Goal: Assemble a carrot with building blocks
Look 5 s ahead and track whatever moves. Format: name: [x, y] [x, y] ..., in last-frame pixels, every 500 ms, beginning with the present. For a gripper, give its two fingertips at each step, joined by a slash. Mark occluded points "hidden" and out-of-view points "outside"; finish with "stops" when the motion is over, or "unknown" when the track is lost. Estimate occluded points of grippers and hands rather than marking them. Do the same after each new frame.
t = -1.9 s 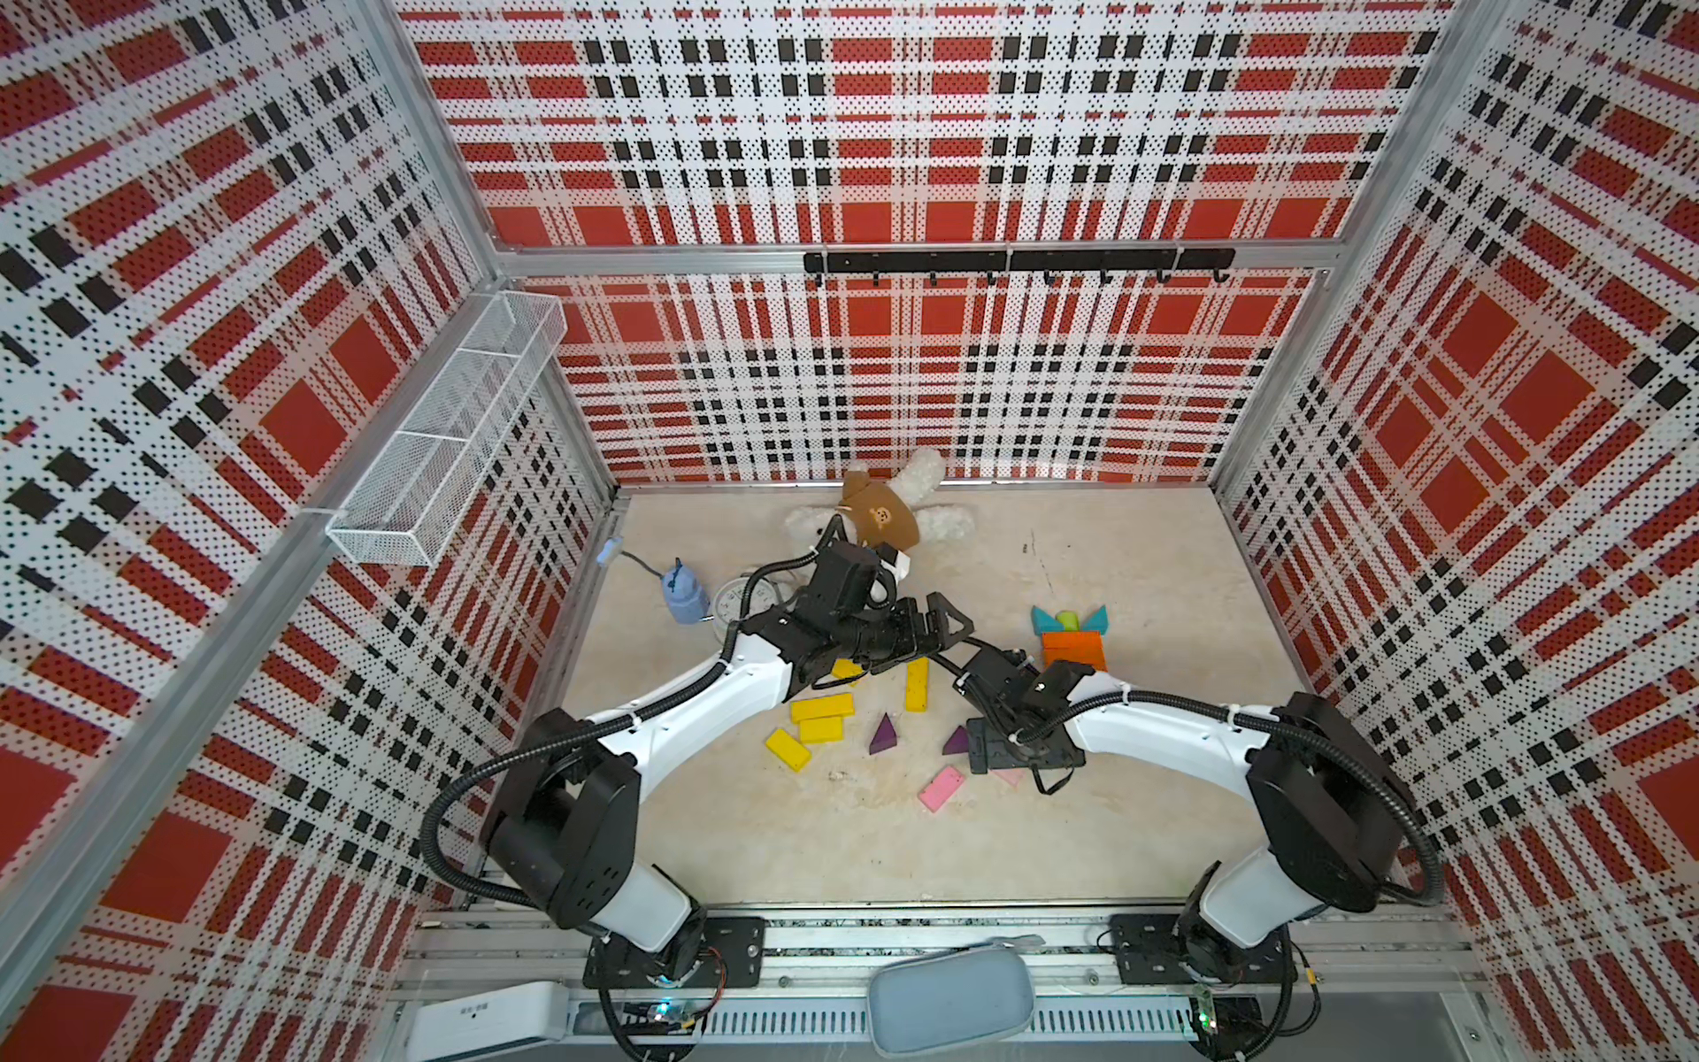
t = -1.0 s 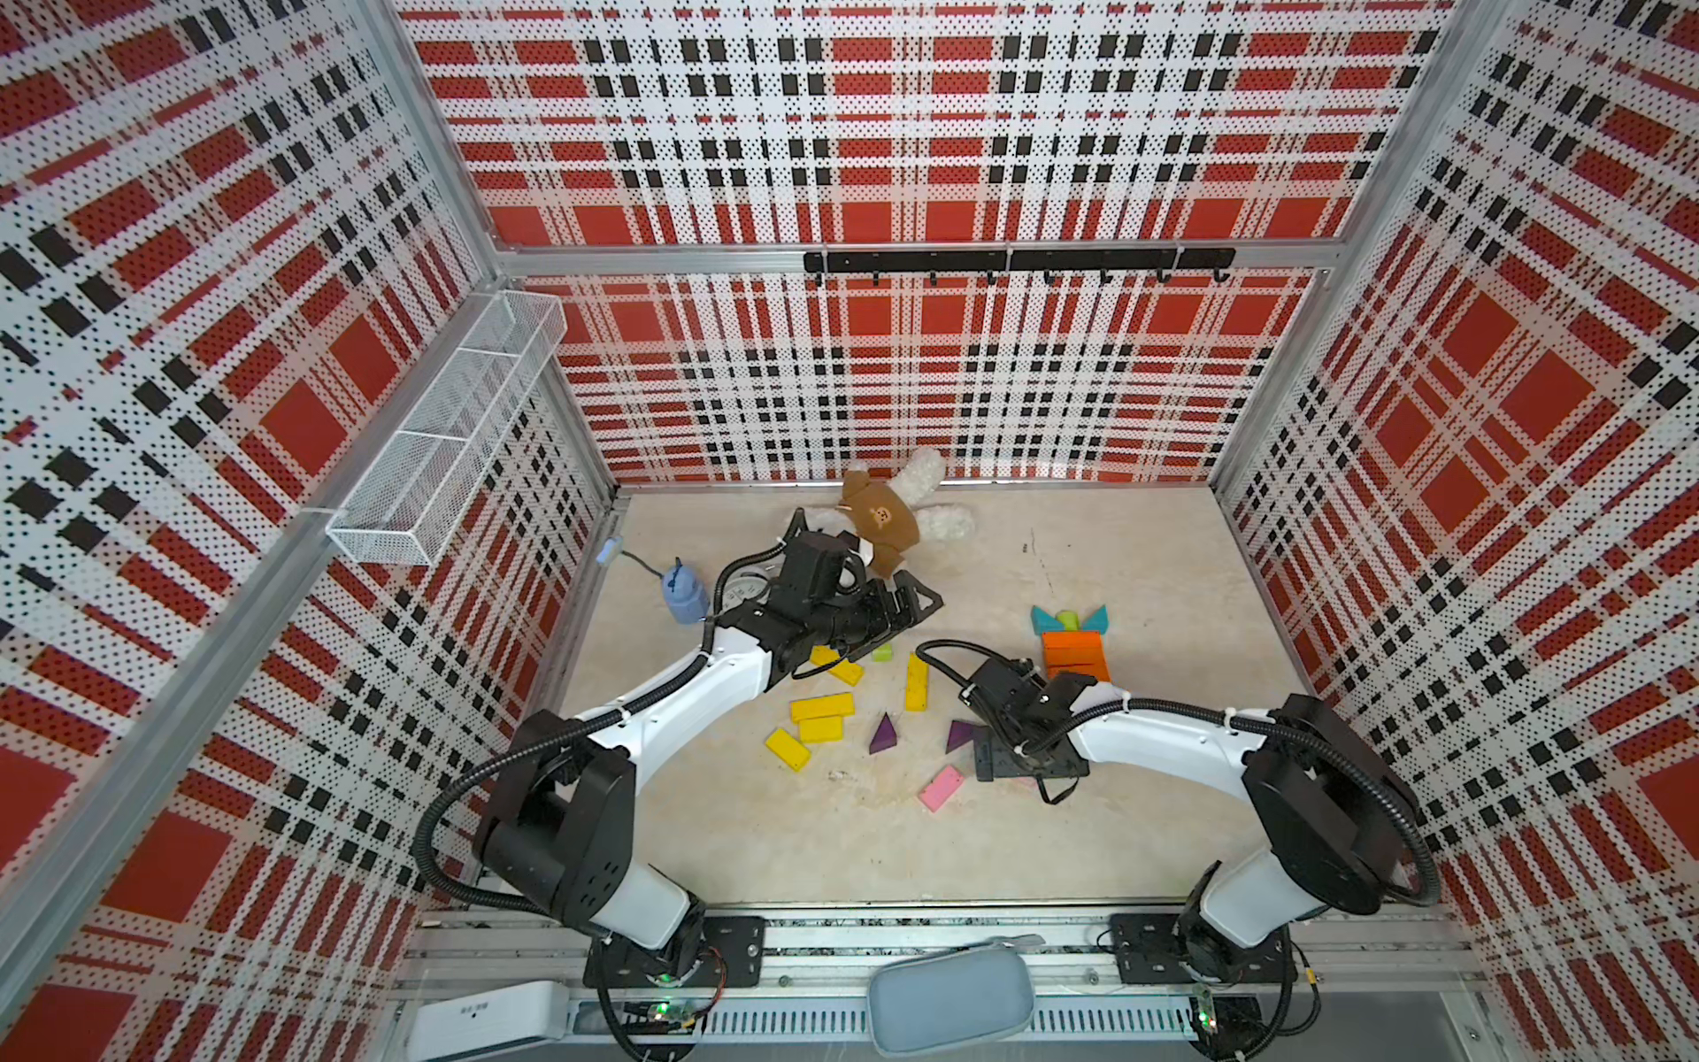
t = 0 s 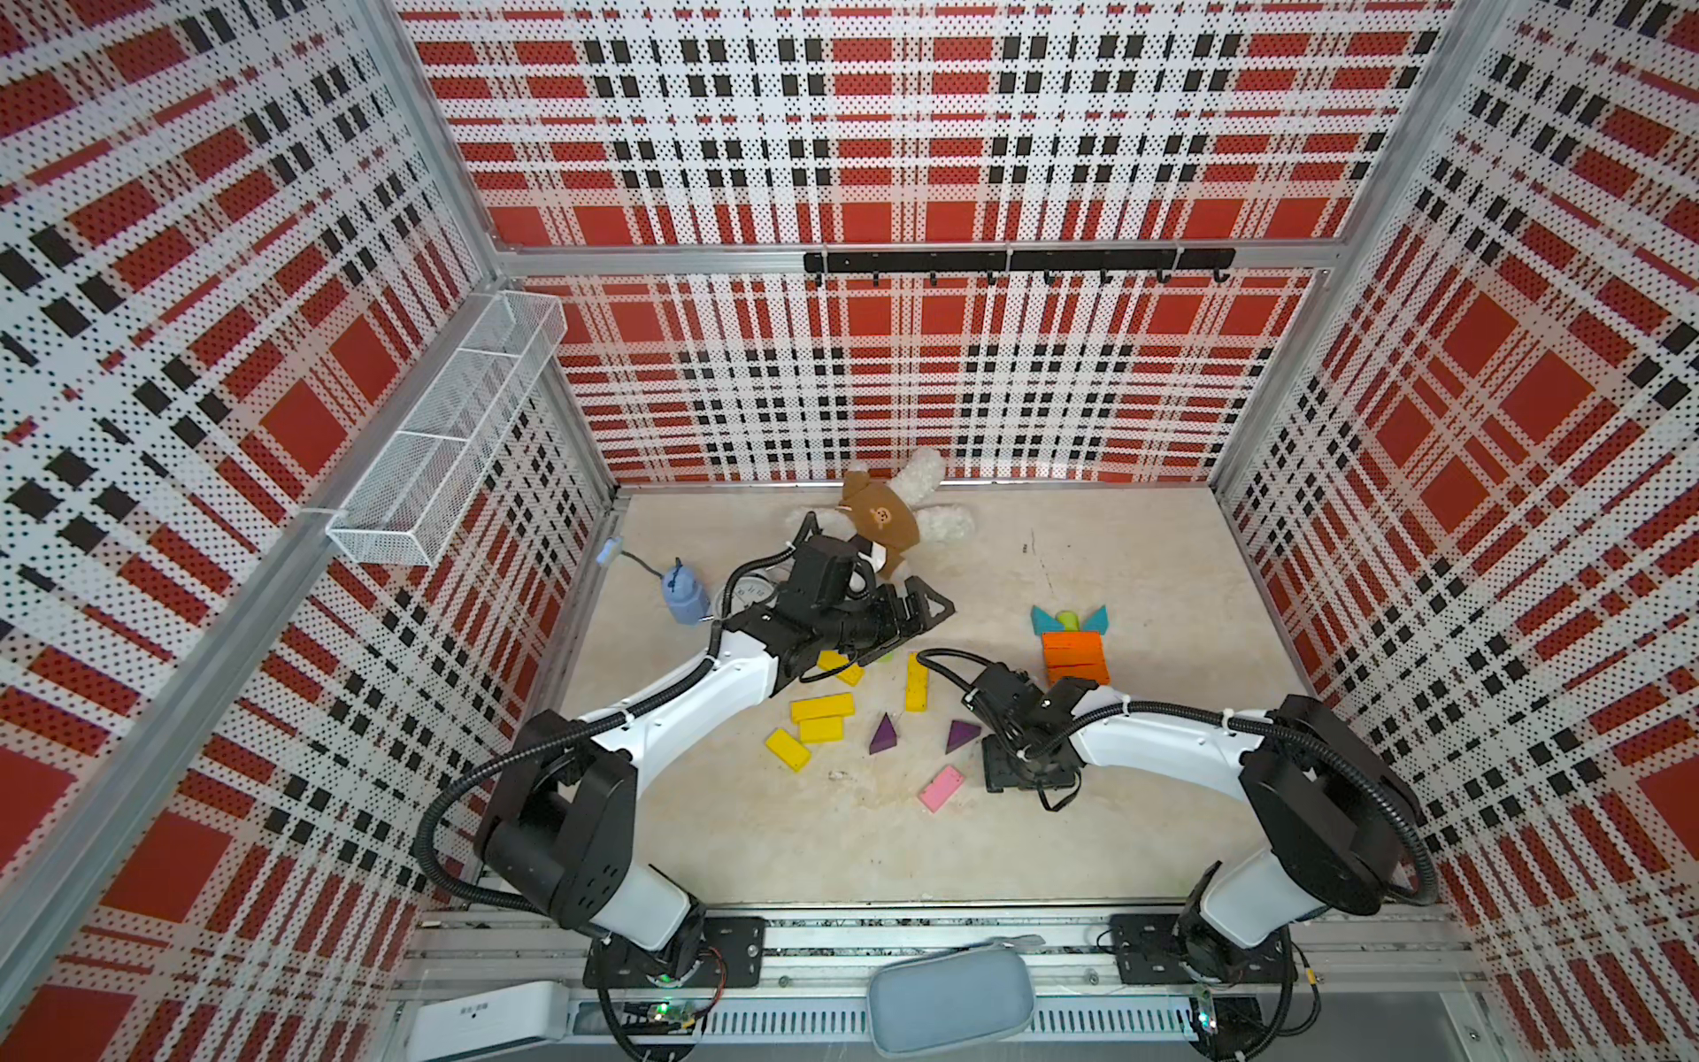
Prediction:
robot's left gripper: [907, 636]/[954, 609] [907, 636]/[954, 609] [937, 658]/[985, 636] stops
robot's right gripper: [995, 775]/[1040, 773] [1018, 751]/[1059, 751] [1067, 713]/[1108, 716] [1061, 701]/[1102, 701] stops

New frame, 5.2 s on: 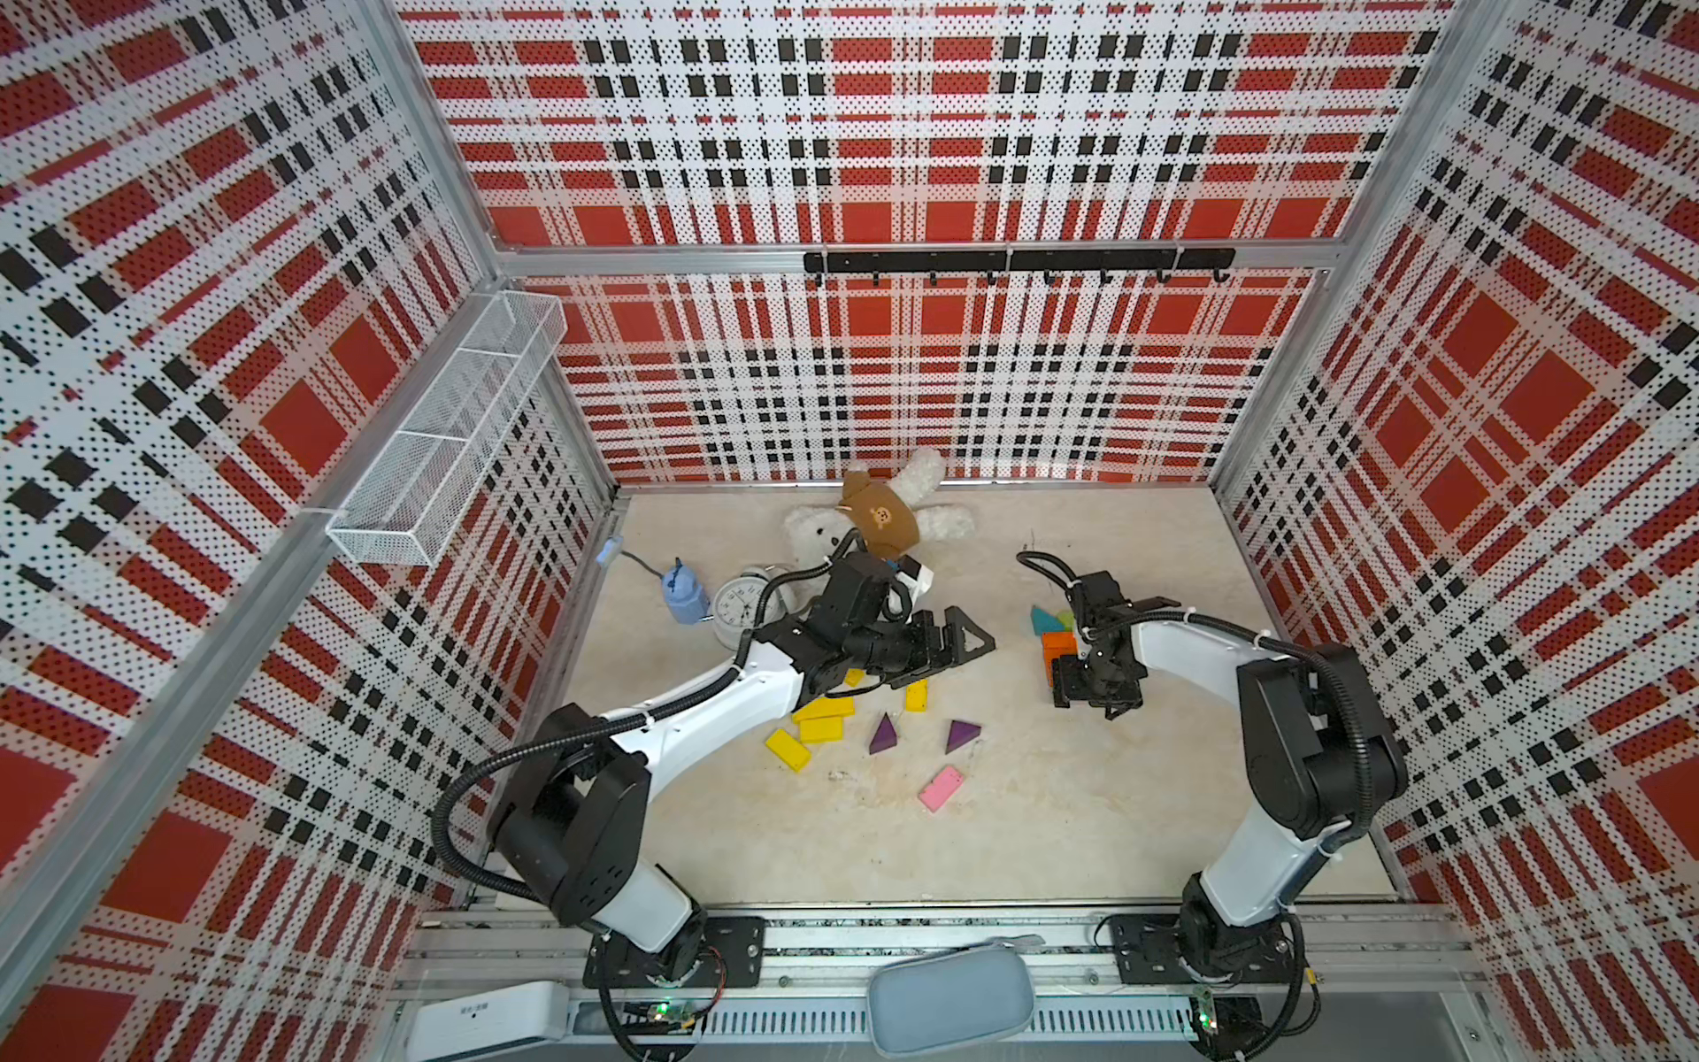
robot's left gripper: [946, 664]/[994, 645] [868, 619]/[912, 585] [816, 612]/[852, 567] [833, 616]/[869, 572] [834, 615]/[870, 570] [838, 615]/[873, 571] [846, 617]/[883, 574] [878, 634]/[918, 595] [900, 649]/[942, 613] [905, 650]/[947, 616] [910, 654]/[954, 621]
robot's right gripper: [1059, 701]/[1106, 702] [1001, 718]/[1053, 705] [940, 796]/[988, 764] [918, 801]/[959, 772] [927, 801]/[967, 773] [932, 805]/[972, 780] [936, 789]/[972, 768] [1034, 739]/[1075, 733] [1075, 731]/[1115, 733] [1067, 721]/[1107, 722] [1065, 719]/[1105, 719]

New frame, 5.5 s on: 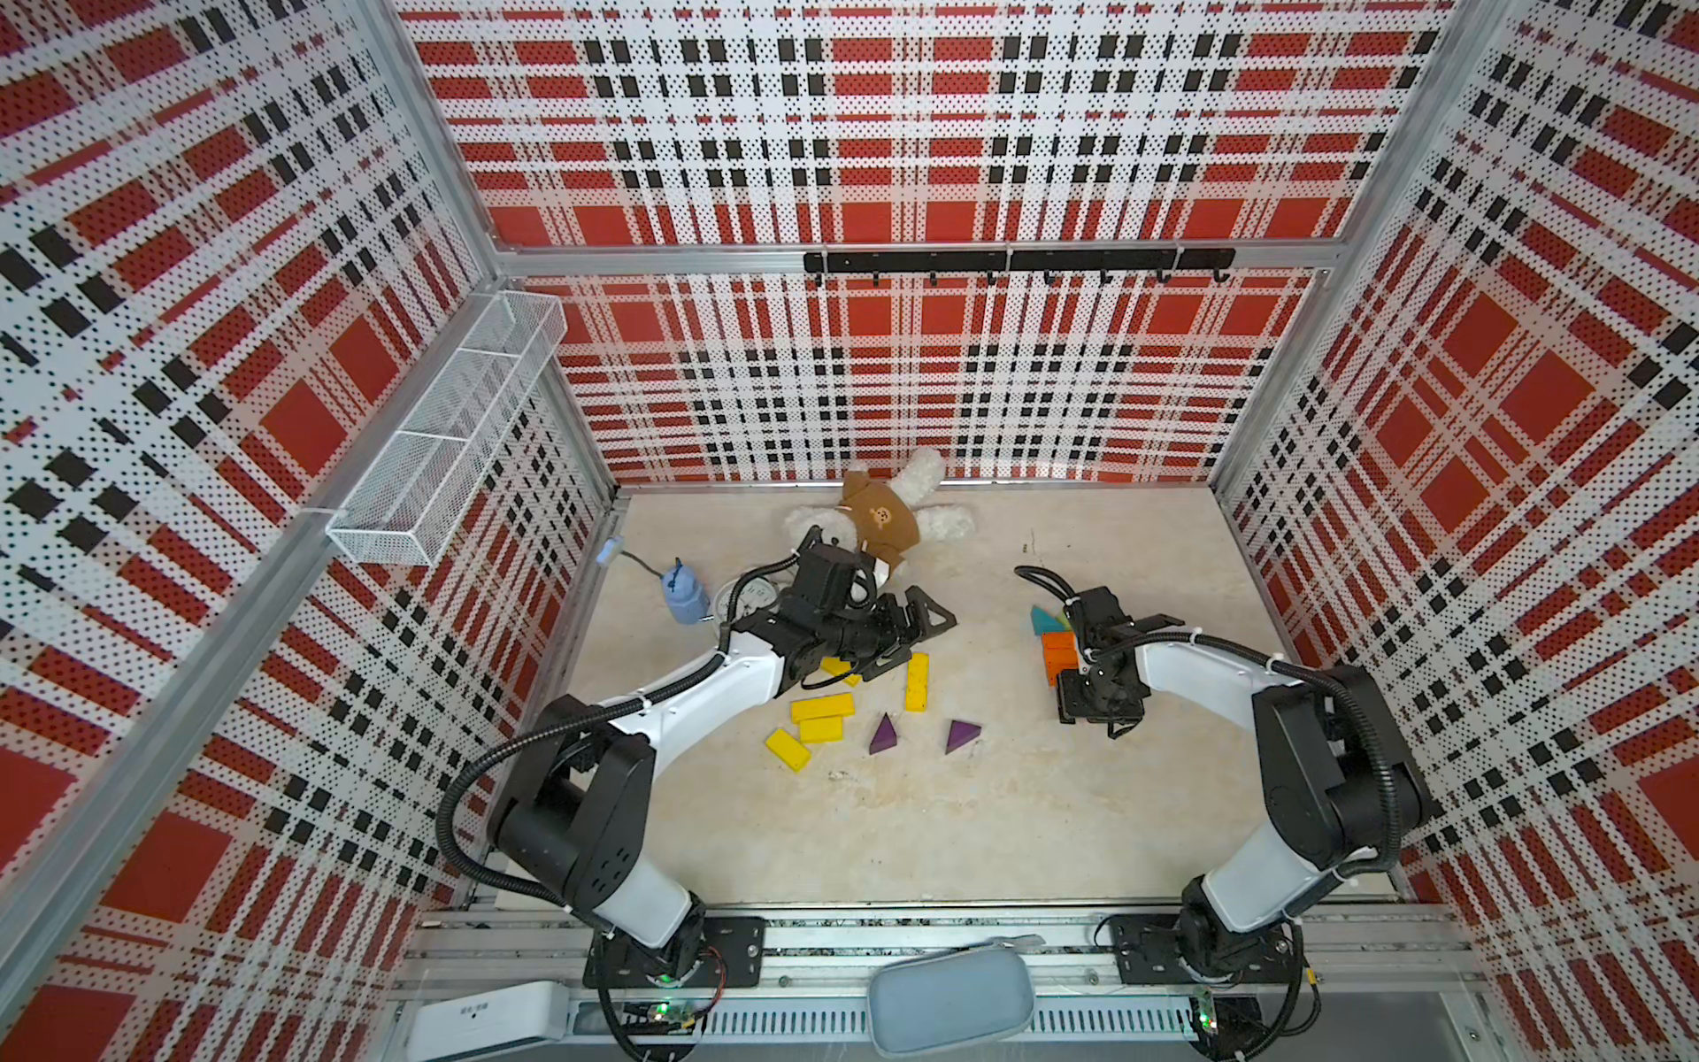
robot's left gripper: [912, 654]/[955, 621] [914, 654]/[957, 622] [914, 654]/[957, 622] [850, 621]/[886, 578] [840, 617]/[875, 573] [852, 620]/[888, 578] stops
robot's right gripper: [1065, 714]/[1105, 715] [1062, 714]/[1107, 715] [1059, 711]/[1111, 711] [960, 704]/[1006, 690] [938, 736]/[988, 715] [947, 747]/[994, 728] [981, 749]/[1018, 736] [964, 740]/[999, 726] [965, 738]/[981, 730] [979, 699]/[995, 693] [954, 652]/[968, 644]

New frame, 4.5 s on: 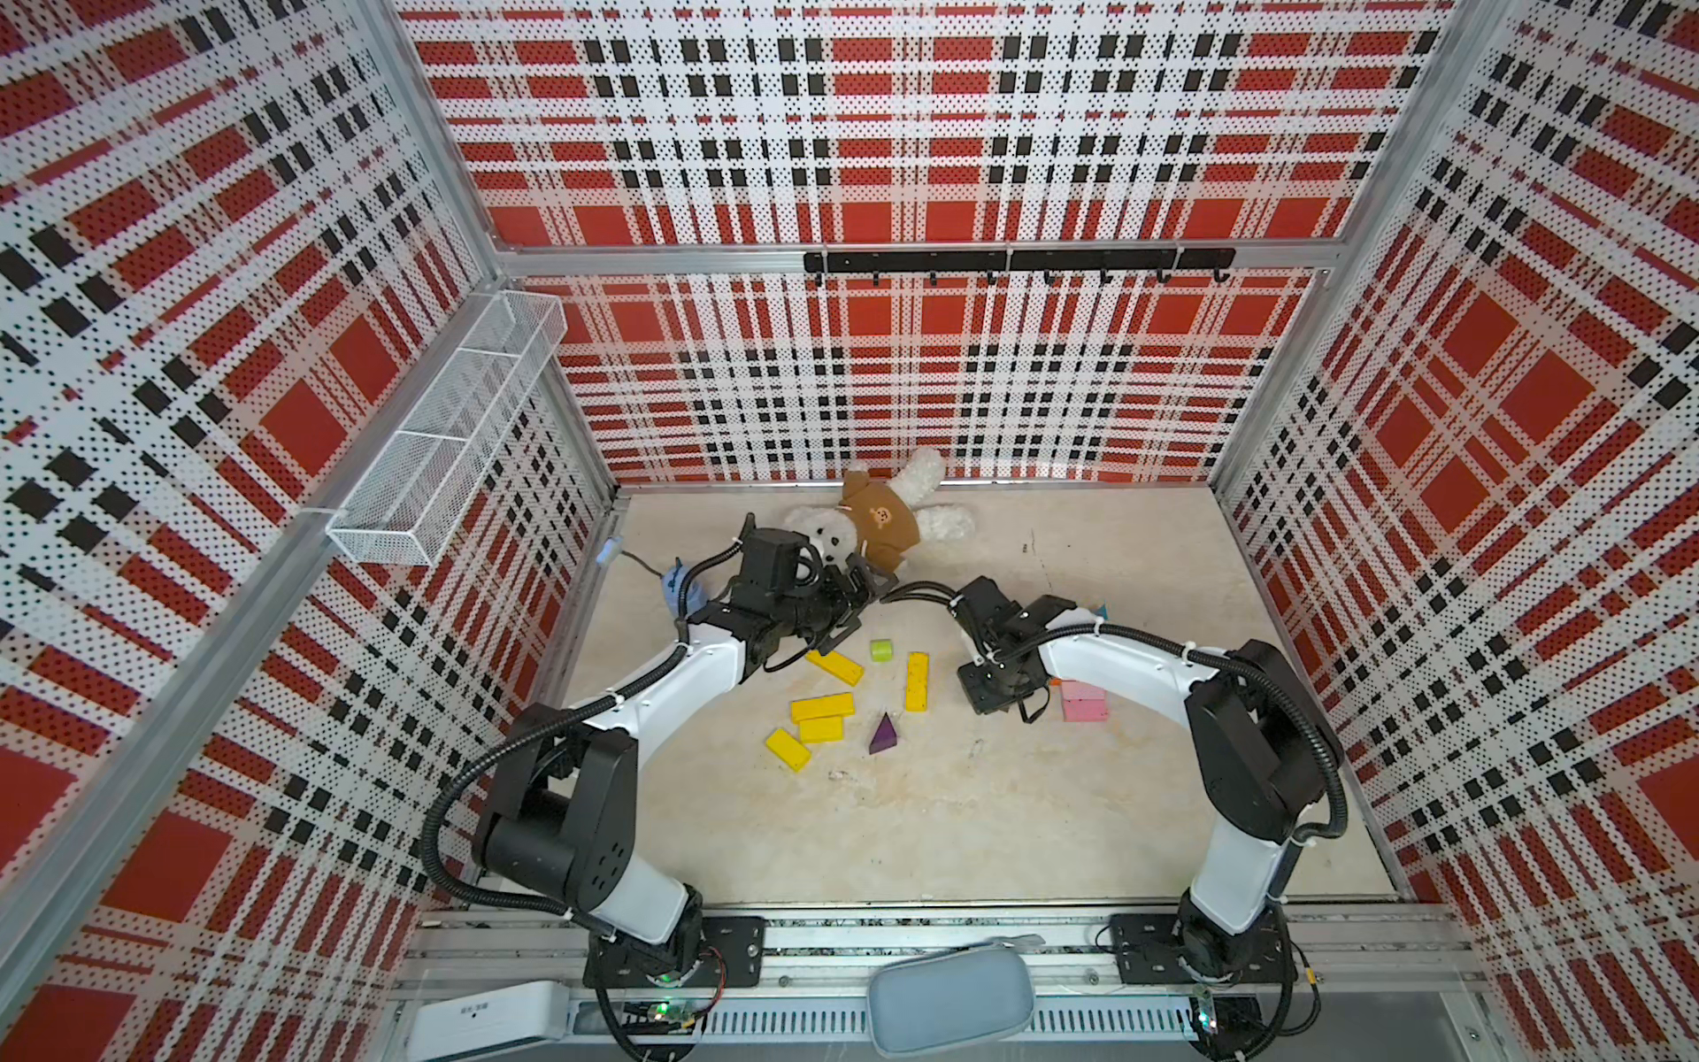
robot's left gripper: [861, 621]/[897, 580] [856, 615]/[891, 574] [857, 612]/[890, 568] [857, 615]/[889, 571] [859, 610]/[891, 567] [850, 591]/[884, 554] [816, 587]/[849, 545] stops
robot's right gripper: [979, 699]/[995, 693] [954, 652]/[968, 644] [947, 649]/[959, 639] [939, 661]/[961, 641] [940, 652]/[970, 629] [934, 614]/[969, 599] [927, 597]/[957, 590] [939, 640]/[968, 628] [946, 653]/[960, 646] [927, 642]/[940, 634] [921, 646]/[948, 626]

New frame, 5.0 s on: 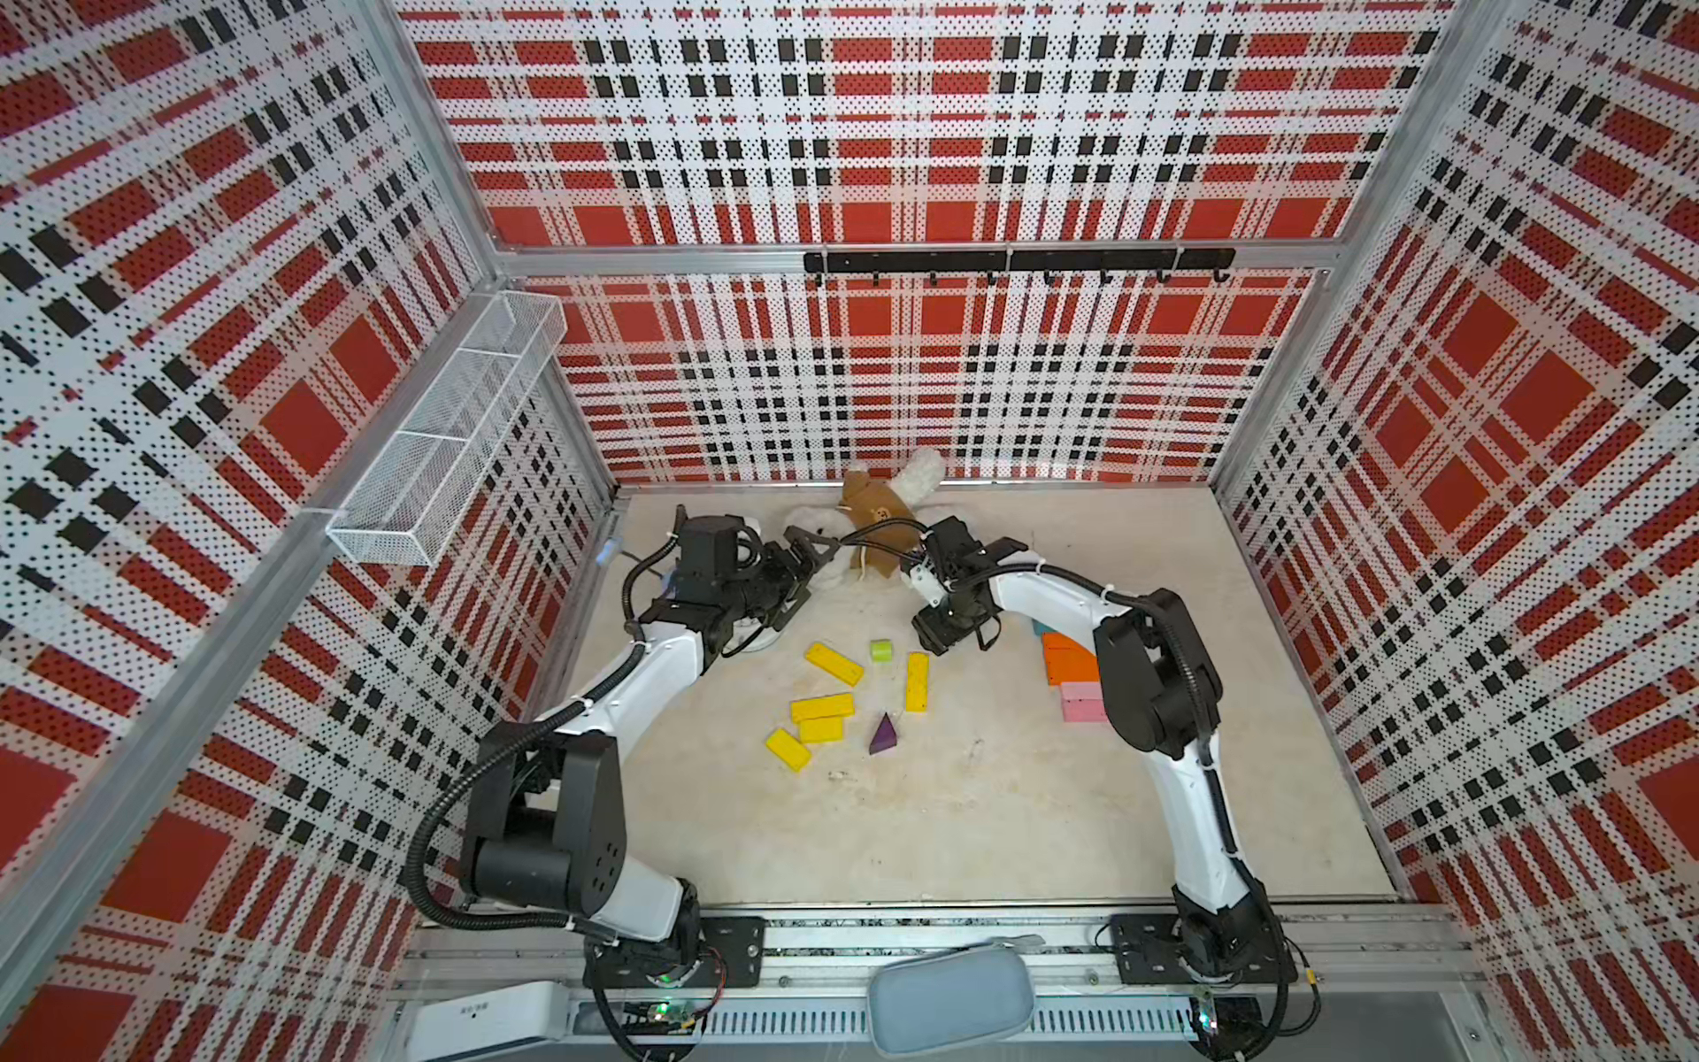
robot's left gripper: [810, 591]/[838, 545] [766, 602]/[792, 550] [764, 605]/[789, 551] [769, 603]/[794, 550] [774, 603]/[799, 551] stops
robot's right gripper: [921, 646]/[948, 626] [878, 622]/[903, 609] [865, 650]/[897, 633] [881, 659]/[910, 642] [895, 654]/[921, 639] [875, 629]/[902, 618] [863, 640]/[890, 632] [890, 646]/[919, 637] [899, 656]/[930, 646] [890, 660]/[920, 651] [855, 652]/[883, 643]

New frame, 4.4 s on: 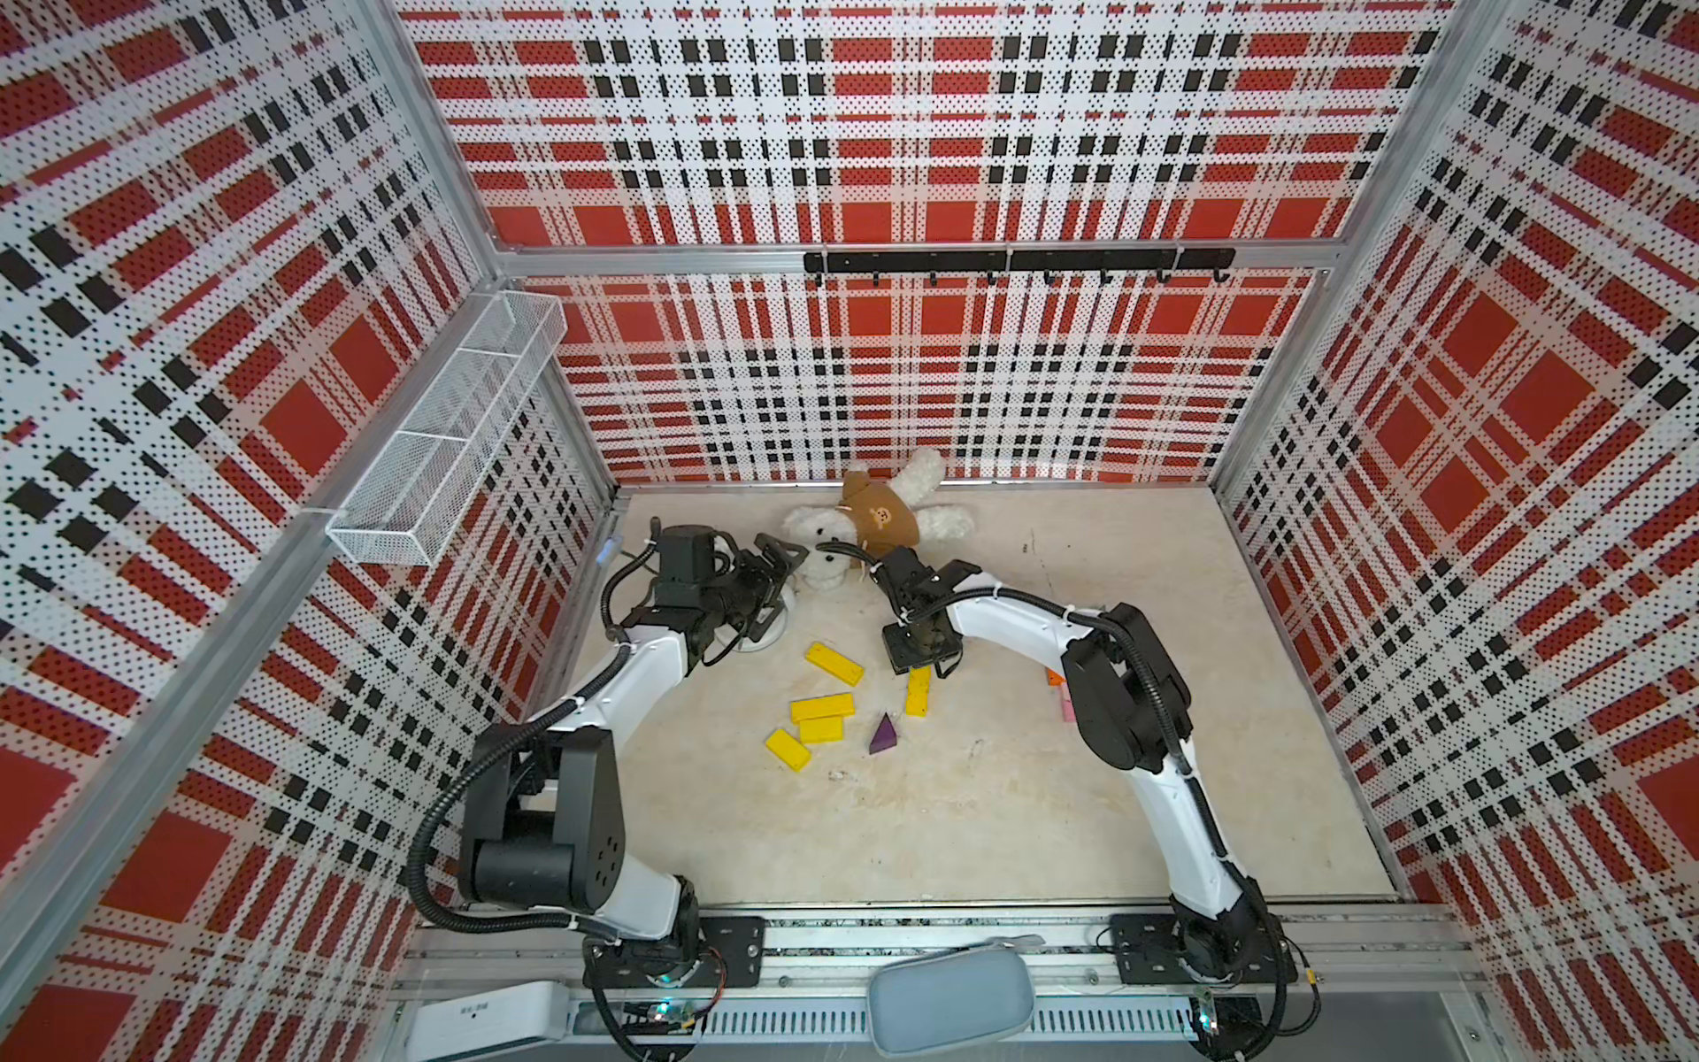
robot's left gripper: [783, 603]/[807, 551] [783, 603]/[807, 551] [784, 603]/[808, 551] [785, 603]/[809, 551] [787, 604]/[811, 553] [787, 604]/[811, 553] [787, 604]/[811, 553] [787, 604]/[811, 552] [787, 603]/[811, 552] [802, 607]/[828, 557] [838, 620]/[870, 574]
robot's right gripper: [896, 664]/[926, 655] [861, 650]/[889, 640] [851, 648]/[878, 636] [871, 652]/[900, 637] [889, 638]/[912, 627] [864, 618]/[891, 610] [870, 635]/[893, 628] [875, 640]/[895, 633] [879, 639]/[899, 633] [900, 620]/[920, 615] [956, 608]/[977, 605]

